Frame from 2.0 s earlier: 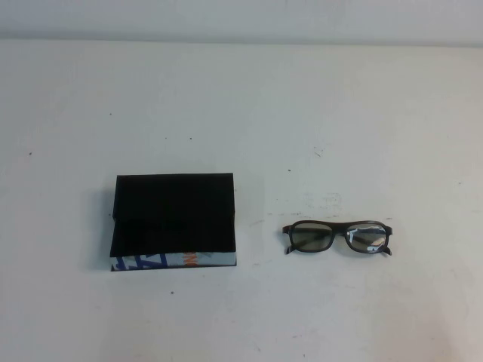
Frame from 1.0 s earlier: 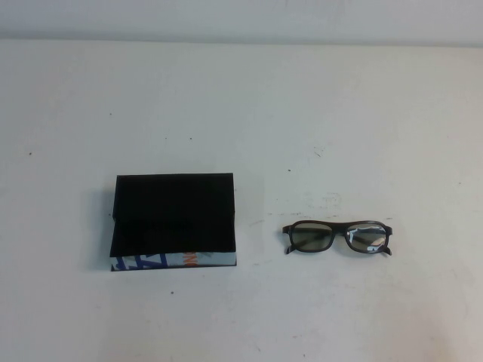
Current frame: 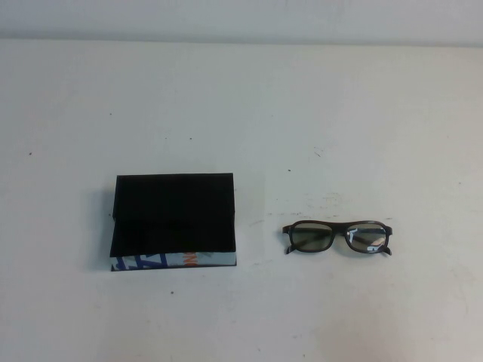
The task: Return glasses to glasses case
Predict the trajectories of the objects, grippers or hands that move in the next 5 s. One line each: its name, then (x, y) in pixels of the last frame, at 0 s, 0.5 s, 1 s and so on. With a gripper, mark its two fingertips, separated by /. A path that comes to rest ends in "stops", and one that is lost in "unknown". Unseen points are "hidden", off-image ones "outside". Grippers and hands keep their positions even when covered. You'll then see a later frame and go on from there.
robot's right gripper: outside (469, 274)/(469, 274) (371, 235)/(371, 235) (334, 224)/(334, 212) (346, 228)/(342, 210) (345, 228)/(341, 211) (343, 228)/(332, 202) (343, 229)/(330, 203) (345, 235)/(331, 211) (340, 241)/(327, 221) (340, 244)/(328, 227)

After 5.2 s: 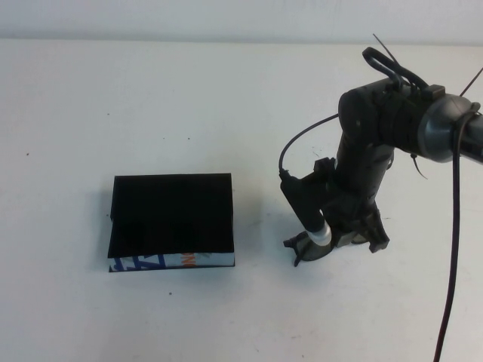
black-framed glasses: (335, 238) (283, 231) (230, 225) (190, 222) (178, 226) (178, 226) (174, 221) (173, 223) (174, 227) stops
robot's right gripper: (340, 244)/(332, 233) (339, 233)/(337, 228) (249, 213)/(249, 208) (174, 228)/(173, 222) (177, 236)/(177, 231) (177, 237)/(176, 232) (165, 222)/(165, 216) (169, 233)/(169, 227) (170, 235)/(169, 230) (170, 238)/(170, 233) (171, 234)/(171, 228)

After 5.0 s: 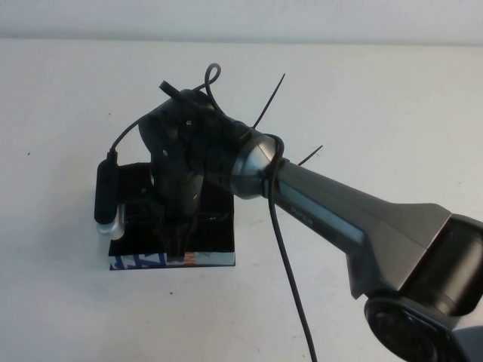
robot's right gripper: (171, 234)/(171, 228) (171, 231)/(171, 226) (171, 234)/(171, 229) (171, 238)/(171, 225) (168, 235)/(169, 211) (162, 235)/(165, 211) (164, 231)/(167, 209) (169, 167)/(169, 166) (219, 114)/(219, 114) (236, 81)/(236, 81) (239, 81)/(239, 81)

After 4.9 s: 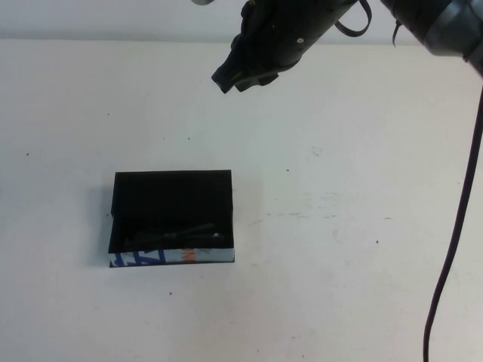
robot's left gripper: outside (75, 276)/(75, 276) (167, 292)/(167, 292) (176, 274)/(176, 274) (179, 271)/(179, 271) (179, 270)/(179, 270) (183, 271)/(183, 271) (183, 268)/(183, 268) stops
robot's right gripper: (239, 81)/(239, 81) (237, 96)/(237, 96) (245, 95)/(245, 95) (229, 107)/(229, 107) (209, 94)/(209, 94) (197, 131)/(197, 131) (200, 159)/(200, 159) (193, 167)/(193, 167) (206, 141)/(206, 141) (208, 179)/(208, 179) (216, 163)/(216, 163)

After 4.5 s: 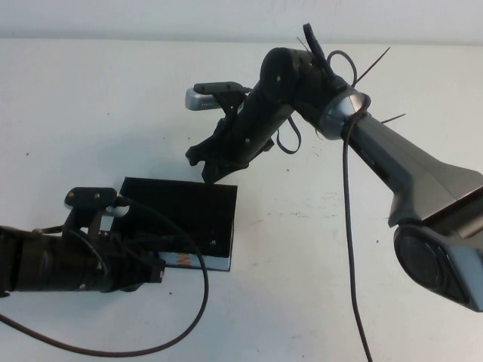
black patterned glasses case: (174, 224) (174, 222) (174, 221) (173, 218) (172, 216) (168, 233) (167, 238) stops
robot's left gripper: (181, 266)/(181, 266) (180, 266)/(181, 266) (180, 266)/(180, 266) (180, 266)/(180, 266) (180, 266)/(180, 266) (179, 265)/(179, 265) (182, 279)/(182, 279) (166, 255)/(166, 255) outside outside outside
robot's right gripper: (208, 179)/(208, 179) (216, 163)/(216, 163) (268, 177)/(268, 177) (238, 184)/(238, 184) (225, 180)/(225, 180) (209, 190)/(209, 190) (212, 248)/(212, 248) (224, 227)/(224, 227) (304, 197)/(304, 197) (431, 250)/(431, 250) (465, 254)/(465, 254)

